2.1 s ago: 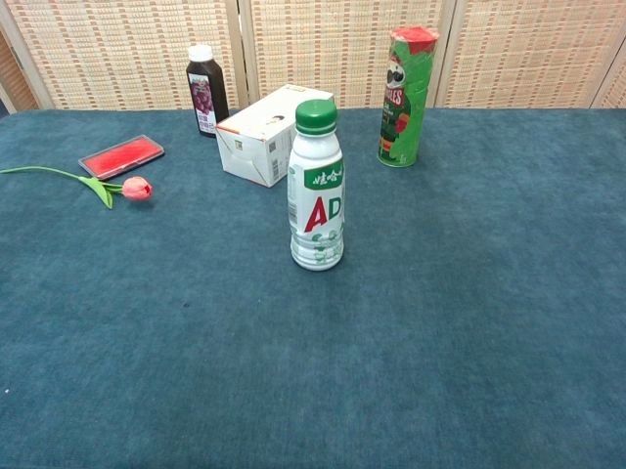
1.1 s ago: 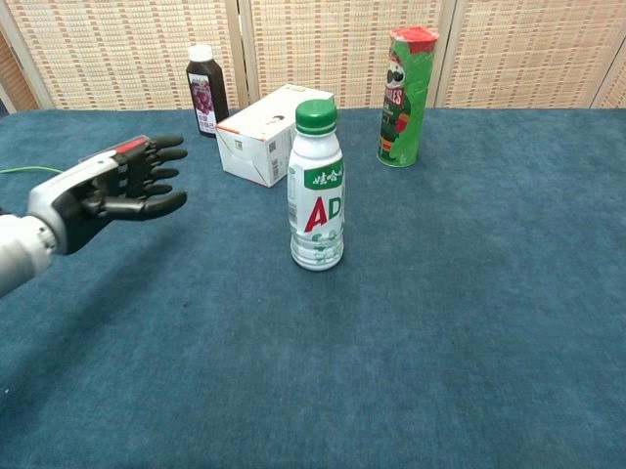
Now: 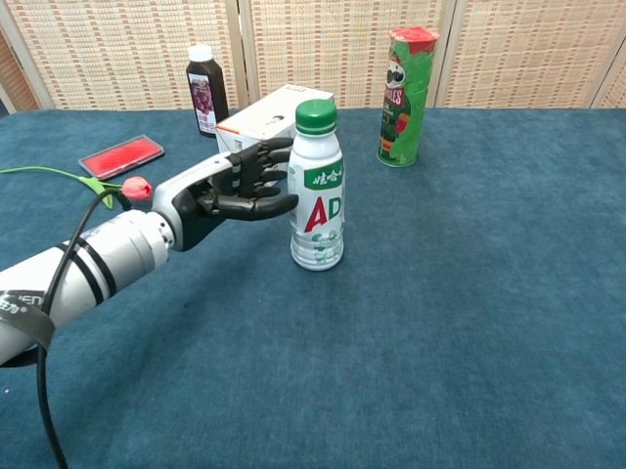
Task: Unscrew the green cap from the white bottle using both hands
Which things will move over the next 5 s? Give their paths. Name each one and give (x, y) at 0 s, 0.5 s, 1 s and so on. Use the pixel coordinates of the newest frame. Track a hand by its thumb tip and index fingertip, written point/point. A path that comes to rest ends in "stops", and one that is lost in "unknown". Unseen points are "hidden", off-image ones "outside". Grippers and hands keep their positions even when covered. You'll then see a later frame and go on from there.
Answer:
white AD bottle: (316, 196) (316, 196) (326, 202) (331, 196) (341, 184) (346, 174) (353, 177) (361, 183) (369, 192) (363, 205) (355, 210)
green bottle cap: (316, 114) (316, 114) (335, 120) (335, 105) (352, 91) (362, 78) (368, 80) (365, 86) (357, 95) (363, 108) (364, 118)
left hand: (296, 199)/(293, 142) (338, 202)/(331, 149) (351, 195)/(345, 158) (358, 182)/(351, 149) (371, 172)/(366, 134) (378, 161)/(375, 121) (385, 165)/(384, 124) (392, 169)/(387, 125) (400, 178)/(389, 130) (396, 195)/(388, 144) (388, 204)/(381, 154)
right hand: outside outside outside outside (588, 89)/(531, 63) (494, 97)/(442, 74) (451, 101)/(403, 79) (427, 104)/(383, 80) (417, 103)/(373, 83) (414, 102)/(375, 89) (420, 106)/(382, 95)

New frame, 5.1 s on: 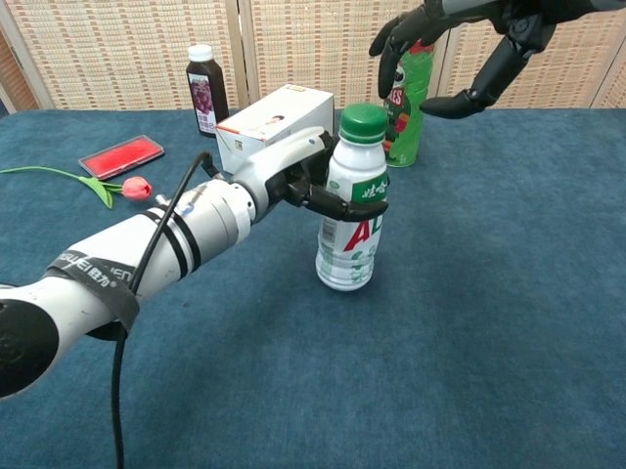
white AD bottle: (353, 211) (357, 223) (364, 232) (373, 238) (373, 240) (369, 238) (369, 239) (370, 239) (373, 241) (371, 239) (365, 235)
green bottle cap: (364, 120) (375, 133) (383, 139) (393, 143) (397, 147) (392, 145) (391, 146) (395, 147) (401, 149) (399, 145) (391, 141)
left hand: (386, 205)/(379, 156) (391, 220)/(387, 169) (398, 228)/(395, 177) (407, 234)/(404, 183) (406, 237)/(405, 187) (401, 236)/(401, 186) (401, 238)/(401, 187) (403, 239)/(403, 188) (407, 241)/(407, 190) (405, 237)/(404, 187) (399, 233)/(398, 184)
right hand: (422, 107)/(383, 96) (426, 113)/(389, 103) (424, 123)/(386, 114) (418, 135)/(380, 127) (413, 131)/(373, 136) (410, 106)/(386, 130) (428, 93)/(401, 117) (441, 105)/(402, 121) (433, 118)/(391, 132) (426, 125)/(385, 145) (446, 110)/(399, 124)

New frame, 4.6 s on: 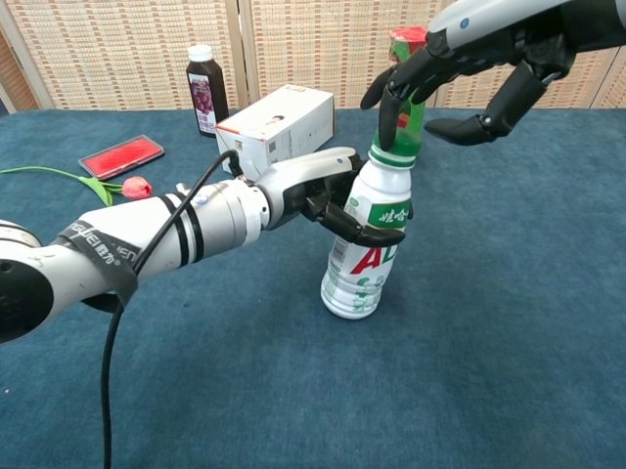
white AD bottle: (370, 237) (364, 234) (366, 234) (369, 236) (367, 234) (341, 202) (318, 197) (321, 207) (321, 207) (311, 205) (311, 205)
green bottle cap: (397, 143) (389, 141) (391, 140) (398, 143) (412, 224) (422, 296) (424, 308) stops
left hand: (404, 234)/(403, 186) (398, 233)/(397, 184) (399, 234)/(398, 184) (402, 238)/(402, 187) (400, 237)/(400, 187) (374, 201)/(371, 155) (349, 194)/(344, 150) (352, 213)/(345, 150) (358, 211)/(354, 133) (344, 188)/(344, 106) (257, 138)/(260, 53)
right hand: (425, 126)/(385, 148) (451, 106)/(403, 118) (458, 111)/(407, 117) (439, 124)/(387, 128) (435, 122)/(380, 120) (469, 95)/(408, 79) (523, 72)/(453, 44) (552, 70)/(475, 38) (560, 67)/(481, 34) (569, 62)/(488, 27) (611, 55)/(528, 7)

